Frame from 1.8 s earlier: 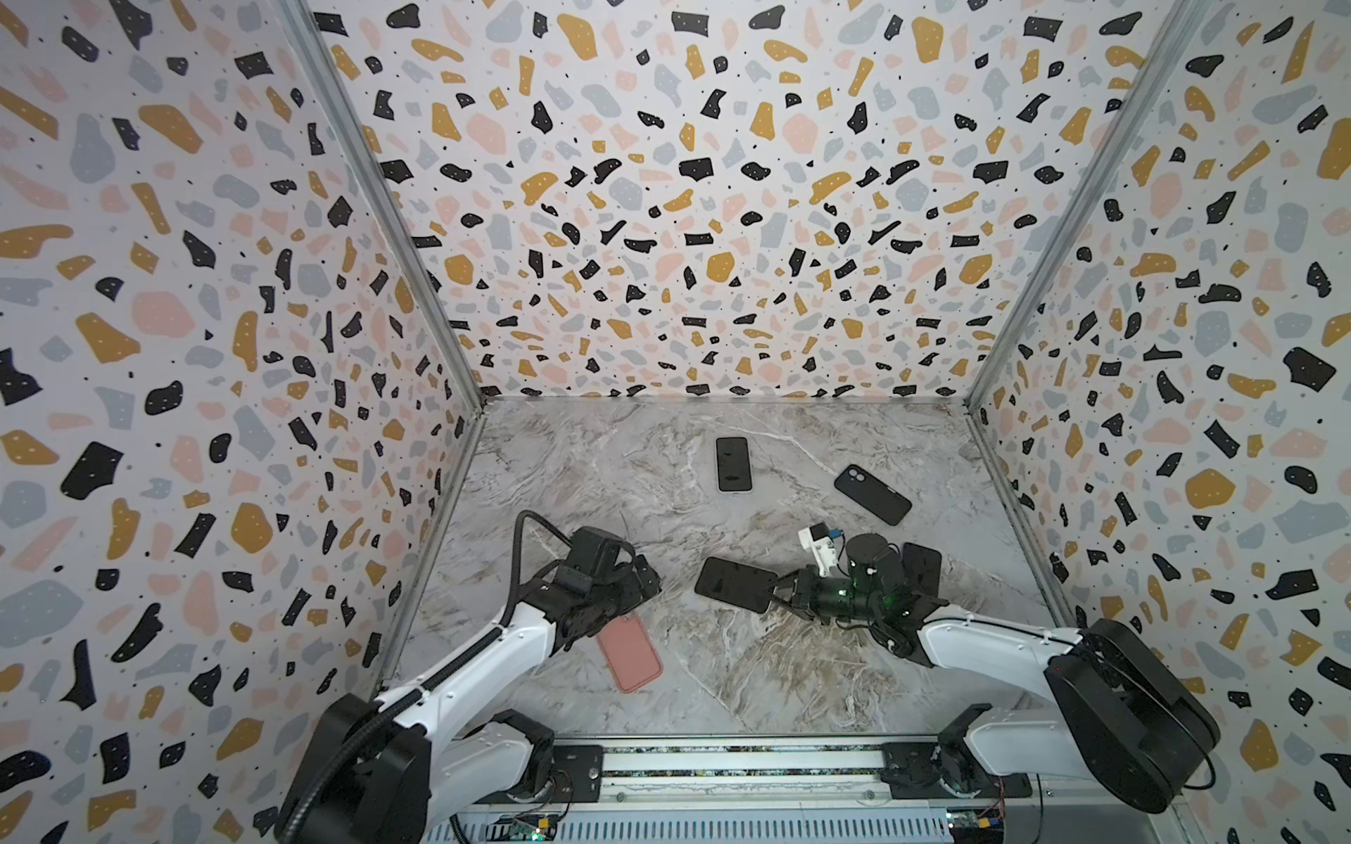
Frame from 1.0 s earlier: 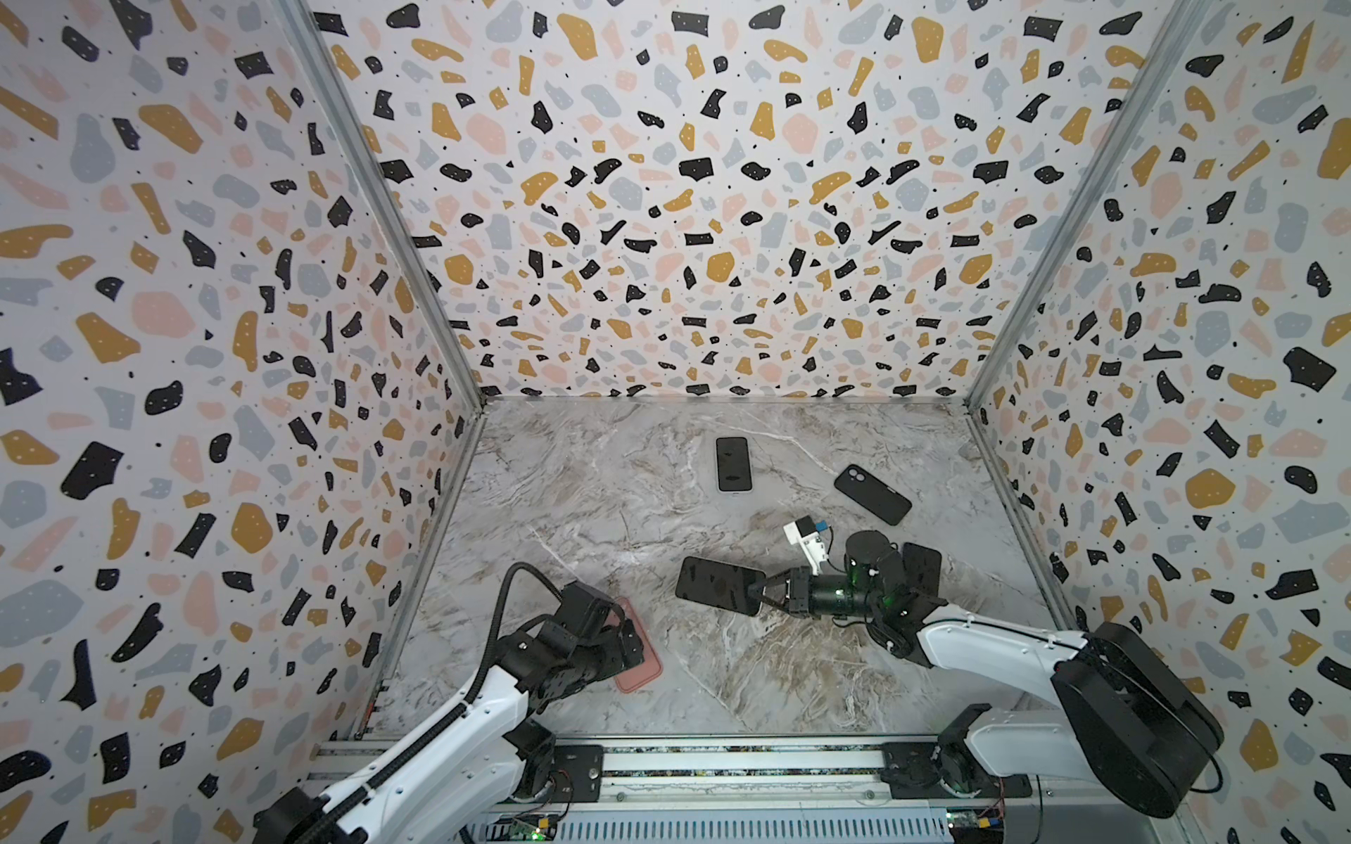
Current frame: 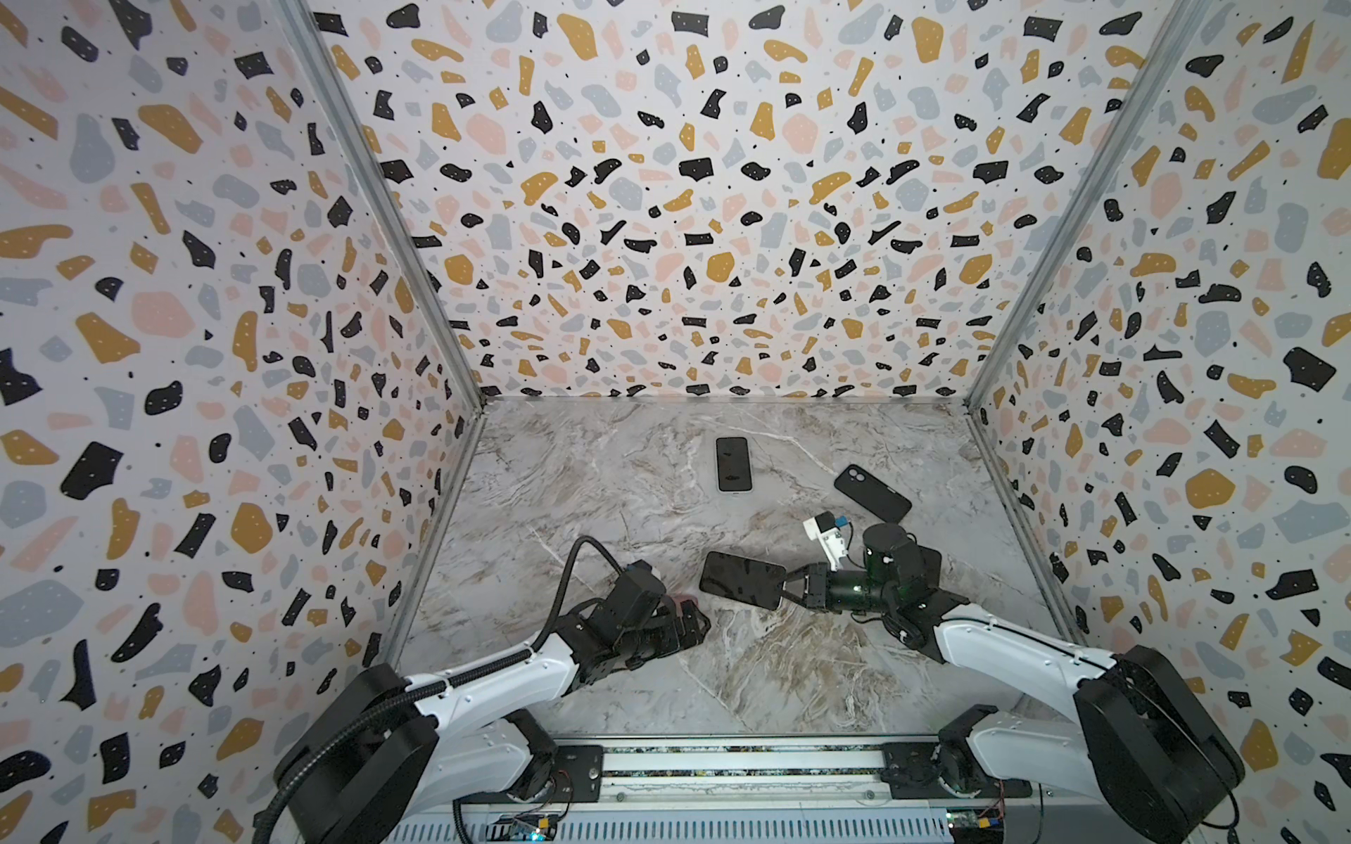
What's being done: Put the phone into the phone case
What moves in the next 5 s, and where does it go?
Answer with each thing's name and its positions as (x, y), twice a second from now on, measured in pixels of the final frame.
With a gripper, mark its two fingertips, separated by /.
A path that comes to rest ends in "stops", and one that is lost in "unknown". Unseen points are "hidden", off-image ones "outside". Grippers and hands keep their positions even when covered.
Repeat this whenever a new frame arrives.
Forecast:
black phone: (743, 580) (717, 590) (690, 600) (677, 605) (673, 606) (668, 605) (662, 604) (658, 605) stops
robot's left gripper: (665, 642)/(708, 625) (619, 615)/(661, 592) (603, 607)/(643, 583) stops
robot's right gripper: (771, 585)/(772, 585) (755, 599)/(756, 600) (719, 604)/(721, 606) (706, 599)/(708, 601) (703, 602)/(704, 603) (696, 600)/(697, 601) (689, 600)/(691, 601) stops

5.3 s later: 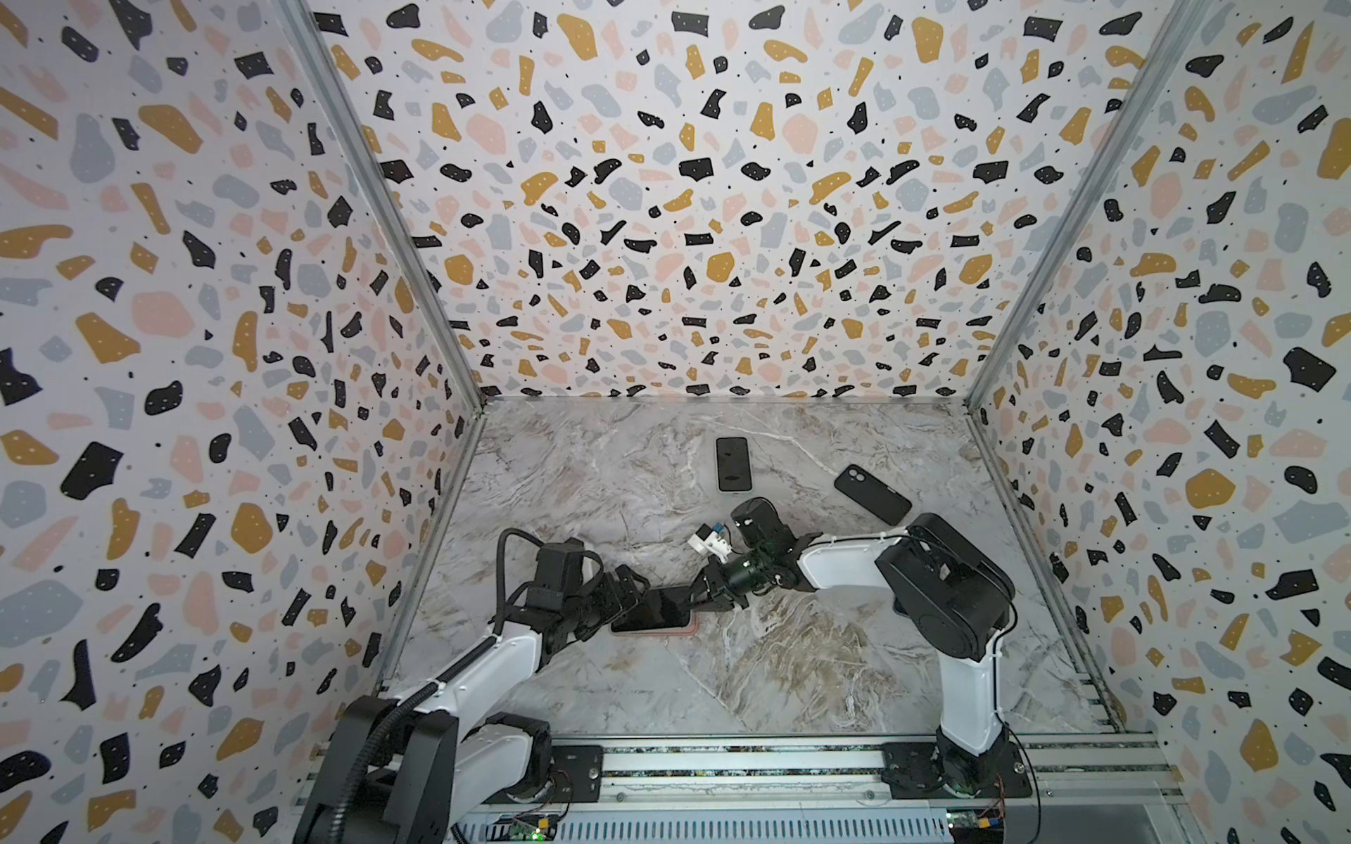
robot's right gripper: (680, 607)/(682, 609) (678, 609)/(680, 610) (679, 618)/(688, 623) (687, 608)/(703, 614) (702, 600)/(717, 599) (702, 595)/(715, 594) (713, 621)/(723, 624) (706, 636)/(716, 639) (693, 631)/(703, 633) stops

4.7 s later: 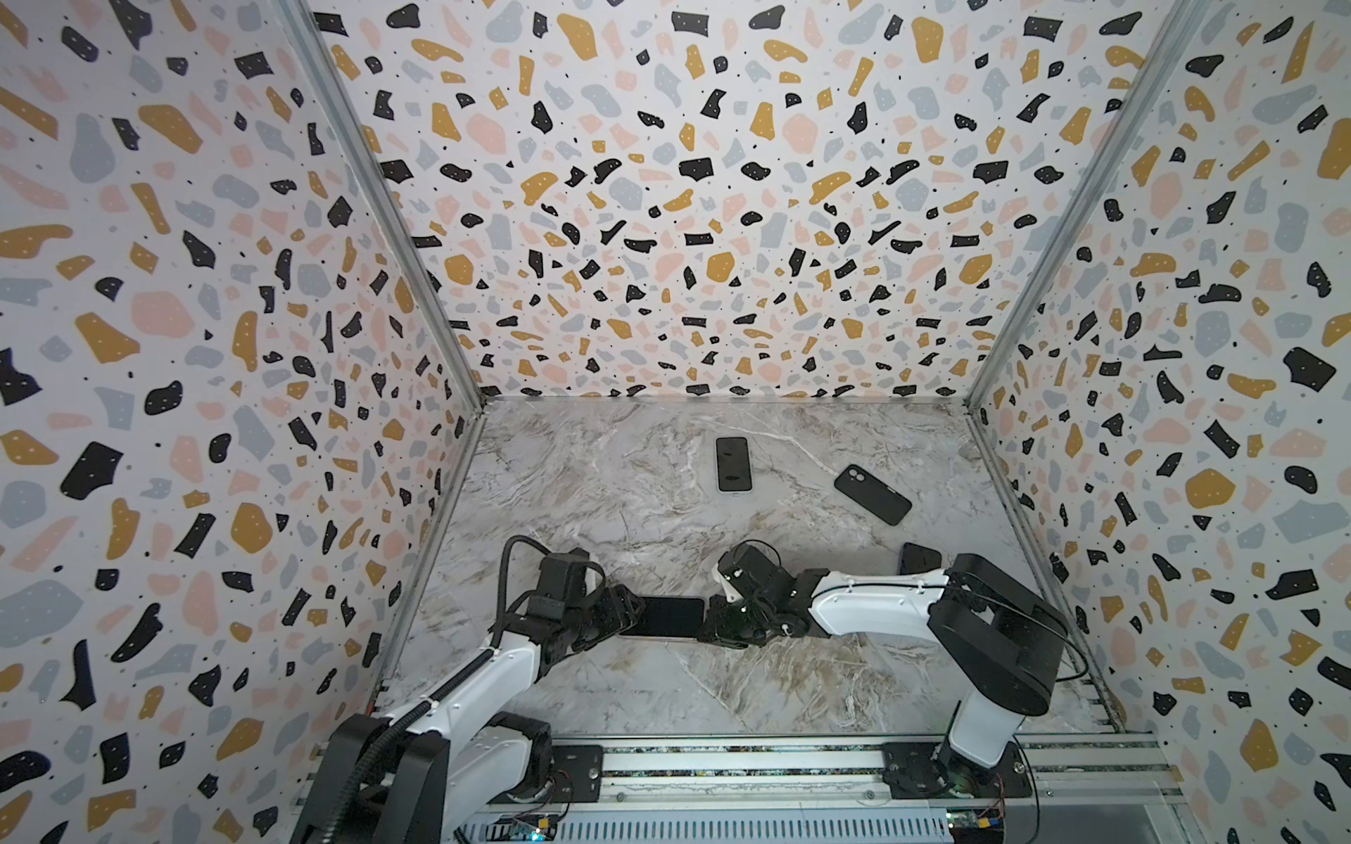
black phone: (663, 616) (663, 616) (661, 614) (659, 614) (657, 614) (658, 614) (671, 616) (691, 618) stops
pink phone case: (663, 618) (663, 618) (661, 617) (659, 616) (657, 616) (658, 616) (671, 618) (691, 620) stops
robot's left gripper: (615, 618)/(642, 604) (615, 616)/(640, 603) (612, 614)/(637, 601) (605, 615)/(640, 596) (606, 637)/(641, 616) (628, 641)/(658, 622) (639, 631)/(666, 615) (670, 615)/(689, 607) (668, 626)/(687, 618) (675, 652)/(686, 647) (675, 657)/(683, 654)
robot's right gripper: (695, 637)/(700, 638) (692, 638)/(697, 639) (688, 639)/(693, 640) (708, 619)/(718, 622) (671, 570)/(689, 562) (668, 607)/(685, 594) (681, 625)/(695, 614) (701, 638)/(711, 632) (708, 627)/(717, 622) stops

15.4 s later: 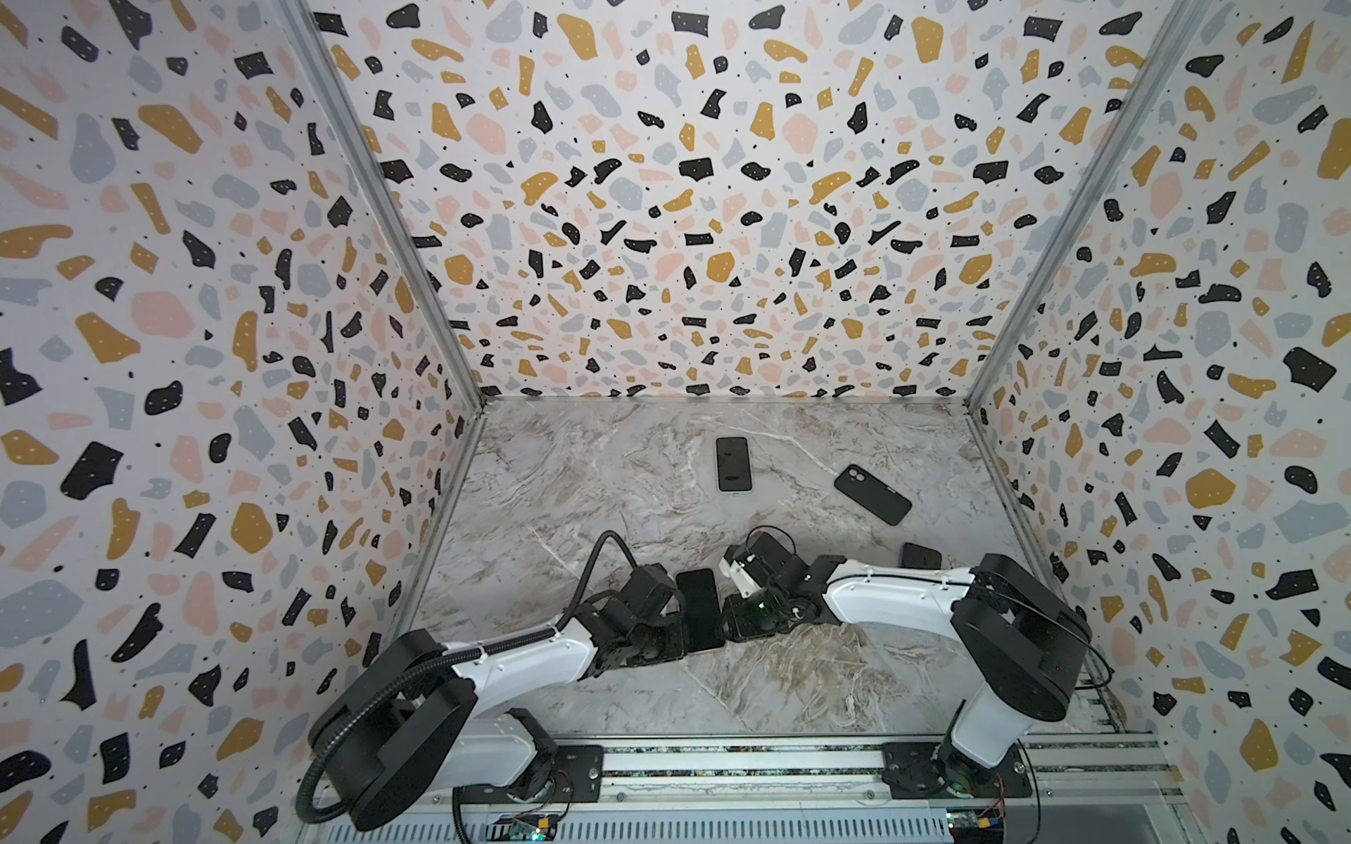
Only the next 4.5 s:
robot's left gripper: (684, 644)/(691, 643) (685, 644)/(691, 643) (685, 644)/(691, 643) (684, 644)/(691, 643) (666, 622)/(696, 619) (672, 621)/(717, 618) (676, 618)/(722, 612) stops
robot's right gripper: (714, 632)/(725, 631) (714, 638)/(721, 637) (720, 636)/(721, 636) (721, 635)/(721, 635) (714, 598)/(728, 594) (752, 565)/(769, 554) (762, 574)/(800, 555) (760, 577)/(798, 558) (765, 595)/(801, 578) (764, 595)/(799, 578)

